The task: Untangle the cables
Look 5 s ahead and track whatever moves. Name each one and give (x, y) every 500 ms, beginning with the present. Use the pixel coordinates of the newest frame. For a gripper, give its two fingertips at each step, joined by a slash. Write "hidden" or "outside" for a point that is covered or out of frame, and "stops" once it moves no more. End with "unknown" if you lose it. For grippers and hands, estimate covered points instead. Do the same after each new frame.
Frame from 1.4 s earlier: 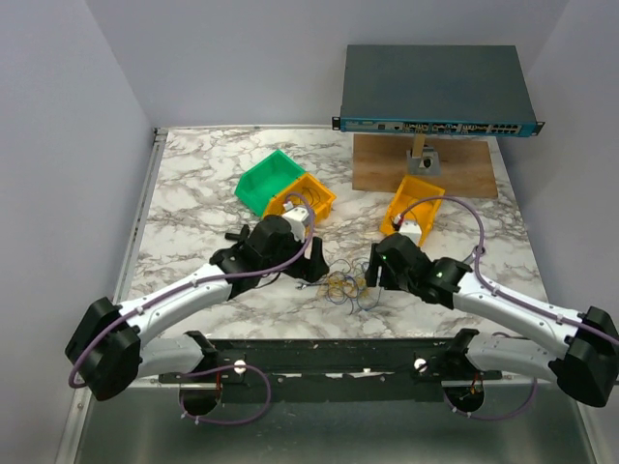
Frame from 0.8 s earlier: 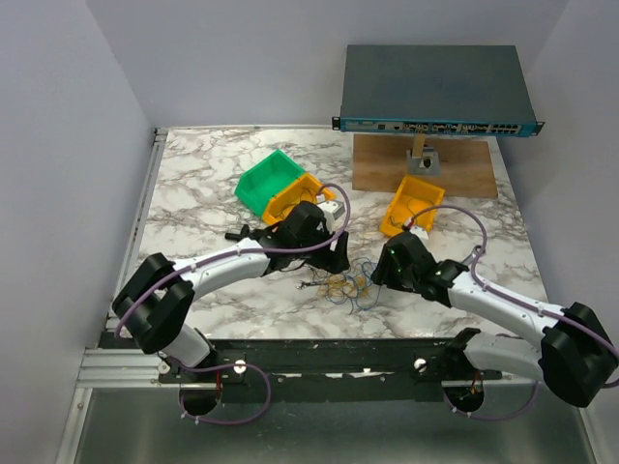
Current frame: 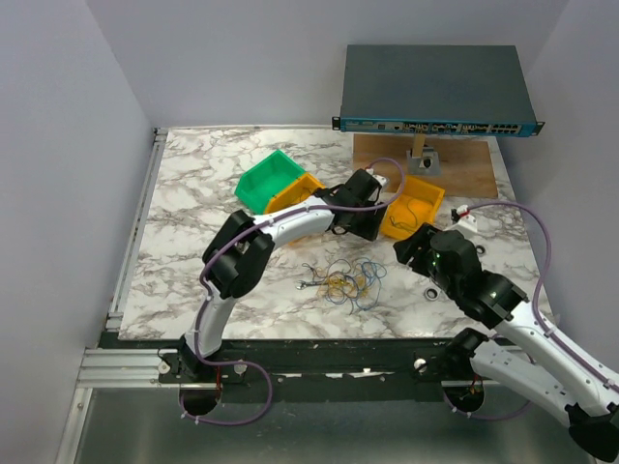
thin yellow cable: (342, 284) (342, 284) (341, 284) (340, 283) (336, 281) (340, 234) (341, 245) (337, 253) (335, 248) (332, 243) (330, 229)
thin yellow cable: (346, 285) (345, 285) (344, 285) (343, 285) (339, 283) (336, 243) (341, 257) (339, 269) (340, 270) (336, 265) (333, 253)
thin blue cable: (355, 284) (354, 285) (353, 286) (352, 287) (347, 287) (344, 234) (346, 250) (342, 267) (342, 273) (339, 264) (337, 251)
thin dark cable: (337, 276) (335, 277) (334, 277) (333, 277) (327, 277) (330, 250) (338, 261) (337, 268) (337, 268) (331, 261) (328, 263)
robot's left gripper: (359, 230)/(375, 237) (366, 239)/(366, 239) (352, 240)/(352, 240) (331, 209)/(331, 209) (320, 212)/(320, 212) (304, 219)/(304, 219) (313, 228)/(319, 233) (325, 227)/(338, 240) (347, 226)/(347, 226) (344, 216)/(344, 216) (345, 205)/(345, 205)
robot's right gripper: (396, 244)/(413, 251) (400, 243)/(417, 251) (387, 255)/(404, 261) (344, 259)/(365, 255) (325, 249)/(332, 246) (340, 184)/(341, 184) (336, 214)/(336, 214) (335, 216)/(335, 215) (334, 215)/(351, 211) (346, 270)/(367, 256) (340, 250)/(342, 249)

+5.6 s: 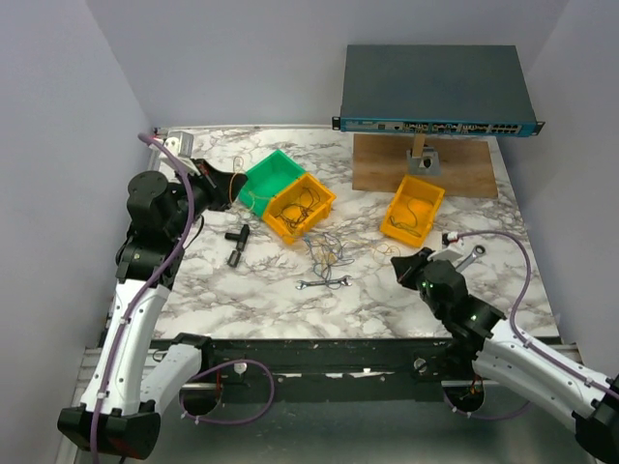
thin yellow cable: (253, 195) (251, 192) (248, 190) (228, 176) (190, 172) (188, 178) (201, 176) (201, 177) (199, 175) (202, 167) (227, 147)
thin yellow cable: (353, 250) (320, 254) (286, 257) (310, 257) (375, 252) (386, 266) (395, 272) (396, 273) stops
thin blue cable: (324, 255) (306, 257) (289, 258) (308, 260) (366, 251) (378, 256) (374, 260) (373, 261) (373, 253) (371, 255) (368, 258)
thin dark cable: (327, 263) (310, 267) (292, 271) (311, 268) (368, 261) (377, 271) (381, 276) stops
robot's left gripper: (246, 175)/(246, 175) (255, 176)/(255, 176) (259, 161)/(259, 161) (236, 140)/(236, 140) (164, 145)/(164, 145) (173, 154)/(173, 154) (194, 151)/(194, 151) (193, 153)/(193, 153) (165, 155)/(165, 155) (186, 144)/(186, 144) (216, 119)/(216, 119)
robot's right gripper: (394, 259)/(395, 259) (349, 257)/(375, 251) (294, 263)/(316, 247) (332, 262)/(332, 262) (418, 258)/(418, 258) (395, 246)/(420, 256) (344, 246)/(371, 238) (341, 241)/(358, 236) (388, 241)/(389, 242) (367, 251)/(393, 254) (359, 252)/(383, 251)

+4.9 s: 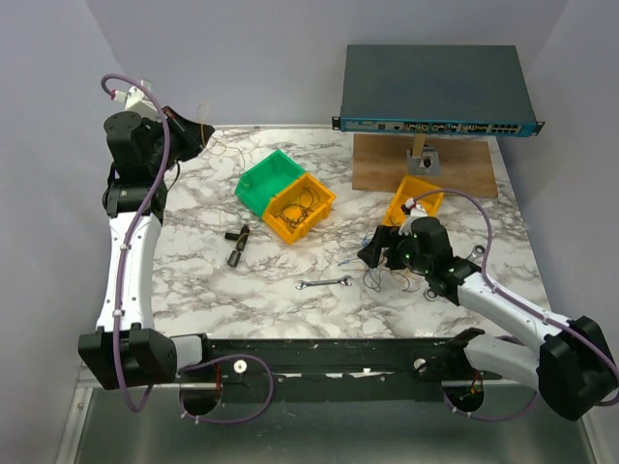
thin yellow cable: (223, 149) (240, 141) (257, 165) (267, 181) (268, 185) stops
robot's left gripper: (211, 126)/(211, 126) (227, 91)/(227, 91) (251, 145)/(251, 145) (259, 171)/(259, 171) (268, 186)/(272, 186) (258, 186)/(270, 188) (251, 163)/(268, 164) (263, 189)/(276, 187) (267, 186)/(275, 185) (271, 180)/(271, 180) (276, 177)/(276, 177)
robot's right gripper: (359, 253)/(384, 252) (359, 246)/(383, 243) (372, 236)/(398, 237) (380, 233)/(407, 236) (381, 233)/(409, 236) (381, 233)/(408, 237) (381, 237)/(408, 241) (379, 240)/(407, 244) (377, 238)/(405, 241) stops

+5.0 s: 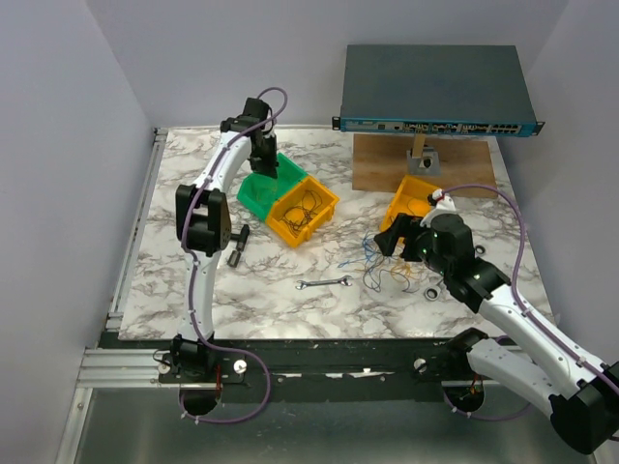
green bin: (272, 186) (275, 192) (278, 199) stops
yellow bin: (302, 211) (309, 214) (315, 218) stops
thin yellow cable: (269, 188) (273, 195) (276, 201) hidden (278, 204) stops
thin yellow cable: (402, 274) (402, 274) (402, 274) (402, 274) (402, 274) (401, 272) (400, 270) (394, 263) (387, 243) (380, 223) (387, 185)
thin blue cable: (368, 258) (368, 258) (368, 258) (368, 258) (369, 257) (370, 261) (370, 264) (372, 262) (372, 263) (366, 266) (362, 276)
robot's left gripper: (276, 176)/(276, 176) (287, 219)/(287, 219) (278, 182)/(297, 182) (286, 211)/(311, 218) (318, 244)/(339, 258) (359, 240)/(375, 253) (365, 255)/(376, 263) (361, 267)/(368, 271) (355, 244)/(367, 252) (351, 233)/(365, 251) (384, 237)/(387, 239)
robot's right gripper: (377, 237)/(404, 239) (376, 236)/(404, 239) (380, 245)/(407, 252) (389, 256)/(403, 260) (372, 264)/(373, 265) (388, 250)/(413, 259) (398, 258)/(421, 268) (404, 268)/(404, 268) (390, 224)/(390, 224) (380, 207)/(381, 207) (387, 179)/(387, 179)

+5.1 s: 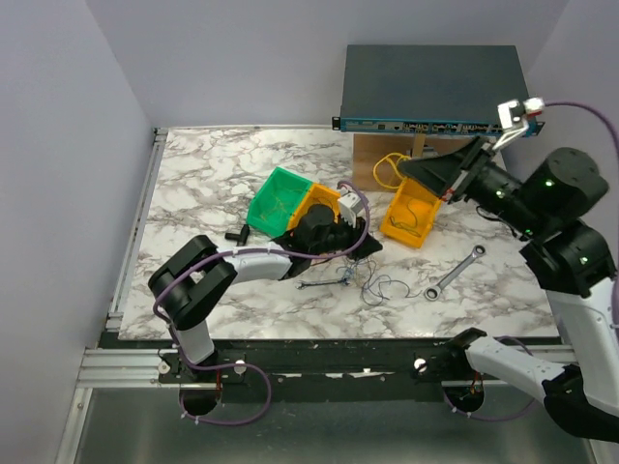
thin yellow cable: (388, 177) (412, 143) (389, 151) (381, 159) (360, 187) (331, 227) (322, 217) (318, 213) (290, 197) (265, 186) (260, 186)
thin blue cable: (362, 278) (349, 300) (352, 294) (352, 292) (350, 291) (347, 291) (335, 287) (333, 286) (343, 280) (355, 278) (362, 281)
robot's left gripper: (380, 244)/(383, 245) (359, 280)/(360, 281) (344, 250)/(360, 266) (348, 223)/(368, 243) (356, 223)/(356, 223) (330, 196)/(330, 196) (321, 188)/(322, 188) (322, 187)/(322, 187) (313, 186)/(313, 186) (246, 159)/(247, 159) (256, 157)/(256, 157)
robot's right gripper: (400, 164)/(400, 164) (425, 128)/(425, 128) (398, 137)/(398, 138) (389, 148)/(389, 148) (388, 163)/(388, 163) (360, 227)/(375, 228) (355, 263)/(371, 254) (326, 282)/(343, 271) (326, 257)/(326, 257) (382, 268)/(382, 269) (385, 268)/(385, 268)

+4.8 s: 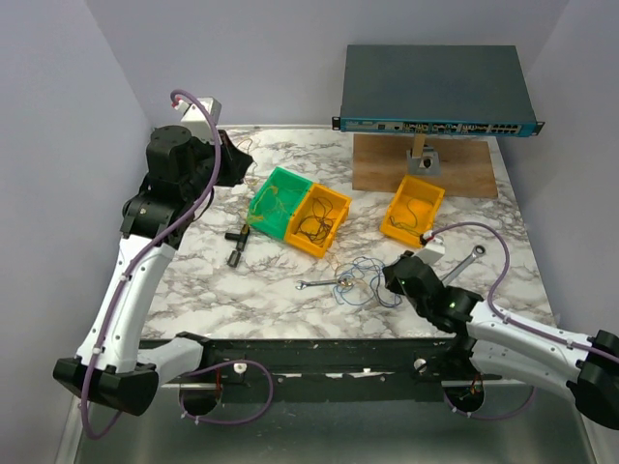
thin yellow cable: (257, 186) (263, 188) (274, 205) (274, 185) (269, 191) (274, 202) (278, 205) hidden (281, 197) stops
thin blue cable: (362, 281) (362, 281) (362, 280) (362, 280) (362, 280) (363, 281) (364, 283) (364, 286) (365, 287) (372, 283) (367, 268)
thin dark cable: (381, 285) (381, 285) (381, 285) (381, 285) (381, 285) (381, 285) (381, 285) (380, 285) (380, 285) (378, 281) (381, 265)
robot's left gripper: (251, 157)/(251, 157) (266, 160)/(266, 160) (277, 187)/(278, 187) (270, 156)/(270, 156) (272, 160)/(272, 160) (280, 189)/(280, 189) (274, 203)/(284, 204) (273, 192)/(298, 195) (301, 241)/(327, 252) (293, 237)/(317, 251) (310, 228)/(330, 247)
robot's right gripper: (386, 269)/(386, 269) (386, 265)/(386, 265) (389, 265)/(390, 265) (389, 263)/(389, 263) (390, 263)/(390, 263) (391, 263)/(391, 263) (385, 264)/(386, 264) (365, 257)/(391, 261) (374, 261)/(399, 267) (380, 251)/(381, 251) (352, 222)/(352, 222)

